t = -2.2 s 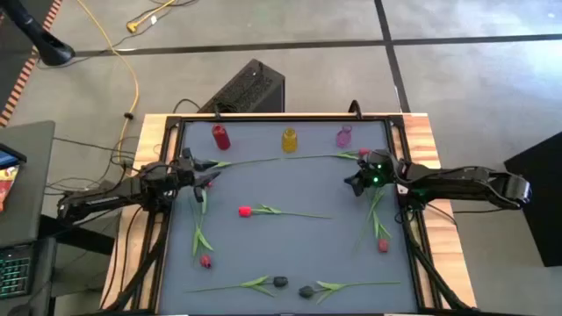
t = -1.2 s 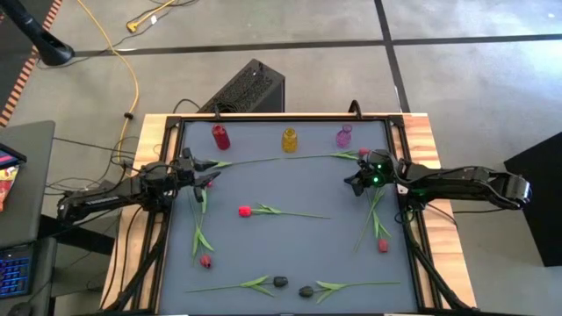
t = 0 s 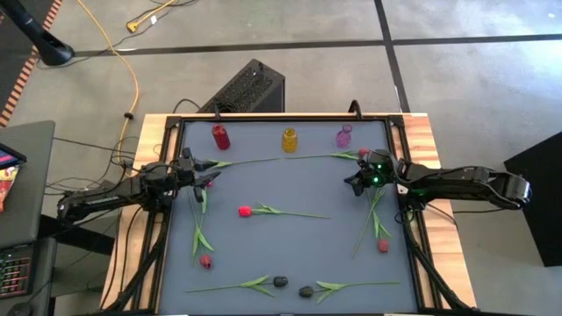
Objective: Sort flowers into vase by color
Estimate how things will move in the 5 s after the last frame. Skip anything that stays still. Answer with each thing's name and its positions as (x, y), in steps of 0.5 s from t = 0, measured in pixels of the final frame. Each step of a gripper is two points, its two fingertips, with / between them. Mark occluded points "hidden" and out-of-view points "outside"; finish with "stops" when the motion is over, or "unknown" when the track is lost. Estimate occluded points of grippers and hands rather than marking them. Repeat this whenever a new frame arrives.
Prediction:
robot's left gripper: (218, 165)/(221, 173) (219, 167)/(221, 172) (222, 174)/(222, 179) (232, 176)/(232, 184) (241, 182)/(241, 192) (251, 192)/(251, 200) (257, 192)/(257, 202) stops
robot's right gripper: (344, 181)/(345, 181) (344, 180)/(344, 179) (339, 169)/(340, 168) (325, 164)/(325, 164) (320, 186)/(320, 185) (330, 210)/(330, 209) (360, 211)/(363, 208) (363, 219)/(375, 214) (361, 218)/(371, 215) (364, 220)/(373, 217) (365, 217)/(369, 216)

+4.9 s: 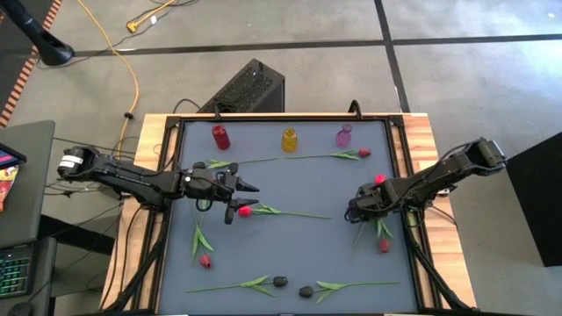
bright red tulip: (369, 209) (356, 197) (333, 156) (311, 101) (303, 87) (300, 95) (297, 106) (297, 116) (299, 122) (303, 128) (305, 128)
robot's left gripper: (259, 191)/(259, 201) (259, 191)/(259, 201) (259, 191)/(259, 200) (258, 189)/(259, 198) (260, 173)/(261, 182) (259, 172)/(261, 180) (259, 172)/(260, 180) (259, 172)/(260, 180) (258, 173)/(260, 181) (256, 184)/(257, 192) (265, 200)/(265, 209)
robot's right gripper: (364, 218)/(370, 216) (359, 212)/(360, 212) (325, 176)/(325, 176) (304, 111)/(304, 111) (298, 99)/(298, 99) (291, 107)/(292, 107) (288, 121)/(289, 119) (296, 122)/(298, 119) (304, 129)/(309, 118) (320, 160)/(324, 149) (343, 198)/(346, 185)

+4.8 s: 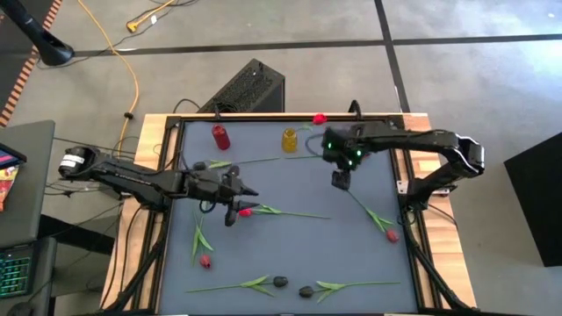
bright red tulip: (278, 212) (278, 212) (278, 212) (278, 212) (279, 209) (280, 205) (281, 186) (276, 180) (271, 175) (268, 171) (268, 170)
robot's left gripper: (258, 195)/(258, 204) (269, 201)/(269, 210) (255, 195)/(256, 204) (248, 186)/(249, 196) (244, 184)/(245, 193) (248, 190)/(247, 200) (243, 182)/(243, 191) (269, 178)/(271, 187) (272, 173)/(273, 182) (272, 166)/(273, 175) (278, 168)/(279, 176)
robot's right gripper: (337, 183)/(340, 171) (344, 215)/(346, 201) (295, 222)/(295, 207) (287, 221)/(289, 208) (291, 211)/(292, 209) (291, 206)/(291, 206) (290, 191)/(290, 191) (279, 184)/(279, 184) (279, 179)/(279, 179) stops

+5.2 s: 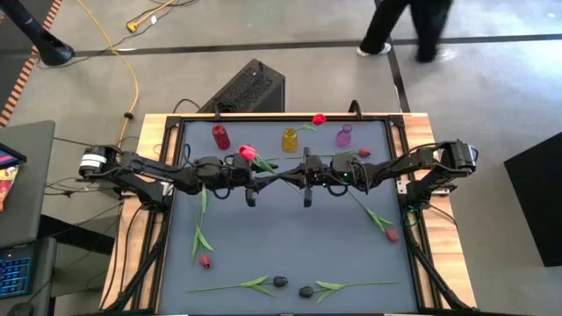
bright red tulip: (269, 169) (266, 169) (260, 146) (274, 114) (278, 110) (280, 113) (281, 118) (276, 118) stops
robot's left gripper: (277, 167)/(279, 176) (278, 170)/(278, 171) (271, 146)/(271, 146) (280, 110)/(280, 110) (282, 110)/(282, 110) (283, 114)/(283, 114) (279, 117)/(282, 123) (257, 125)/(261, 134) (232, 147)/(236, 156) (204, 185)/(209, 190) (199, 207)/(205, 211)
robot's right gripper: (279, 176)/(279, 176) (279, 177)/(279, 174) (291, 184)/(292, 173) (298, 194)/(298, 184) (301, 195)/(301, 185) (300, 195)/(301, 185) (300, 194)/(300, 185) (304, 188)/(305, 179) (309, 193)/(310, 184) stops

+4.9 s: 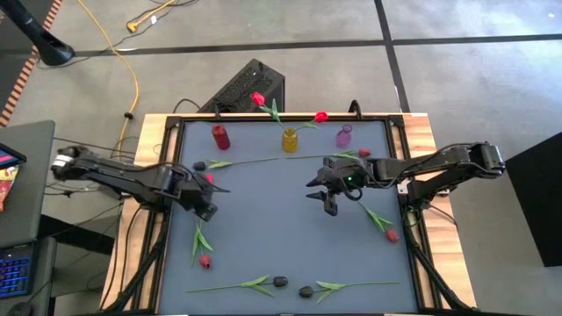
bright red tulip: (203, 212) (203, 212) (204, 213) (235, 209) (254, 193) (254, 169) (279, 147) (277, 106) (284, 105) (284, 109) (284, 114)
dusky red tulip: (198, 233) (198, 233) (198, 233) (218, 227) (238, 225) (234, 226) stops
robot's left gripper: (201, 205)/(207, 210) (199, 213)/(205, 218) (202, 217)/(206, 220) (232, 210)/(232, 210) (256, 190)/(256, 191) (253, 170)/(253, 170) (282, 148)/(282, 148) (284, 112)/(284, 112) (289, 109)/(289, 109) (289, 112)/(289, 112) (286, 119)/(286, 119)

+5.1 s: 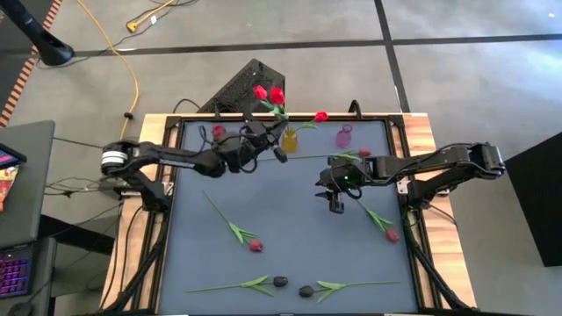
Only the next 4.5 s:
bright red tulip: (284, 115) (282, 117) (281, 112) (284, 116) (289, 127) (294, 136) stops
robot's left gripper: (287, 120)/(287, 120) (284, 113)/(284, 113) (284, 110)/(284, 110) (288, 117)/(288, 117) (290, 125)/(290, 125) (291, 129)/(295, 135) (275, 138)/(279, 151) (262, 158)/(265, 174) (260, 163)/(263, 179) (263, 167)/(264, 184)
robot's right gripper: (316, 196)/(316, 186) (318, 196)/(317, 186) (317, 196)/(317, 186) (316, 195)/(316, 185) (316, 195)/(316, 185) (316, 195)/(316, 185) (316, 195)/(316, 185) (328, 203)/(330, 194) (348, 207)/(350, 198) (360, 209)/(364, 202)

